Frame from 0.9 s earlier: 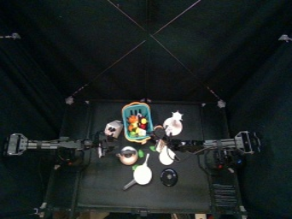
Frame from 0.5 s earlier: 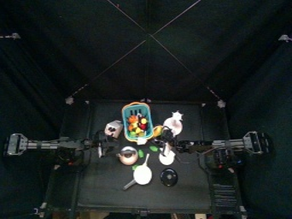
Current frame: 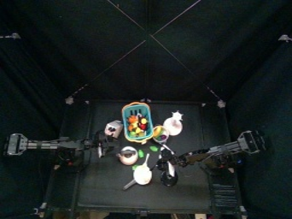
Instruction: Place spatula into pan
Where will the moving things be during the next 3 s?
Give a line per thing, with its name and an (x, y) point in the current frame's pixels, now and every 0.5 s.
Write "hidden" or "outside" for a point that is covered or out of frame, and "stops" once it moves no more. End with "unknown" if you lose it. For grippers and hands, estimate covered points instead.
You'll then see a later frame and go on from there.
white toy spatula: (145, 172) (141, 173) (139, 173) stops
robot's right gripper: (158, 166) (154, 168) (153, 168) (151, 167) (150, 168) (151, 168) (152, 167)

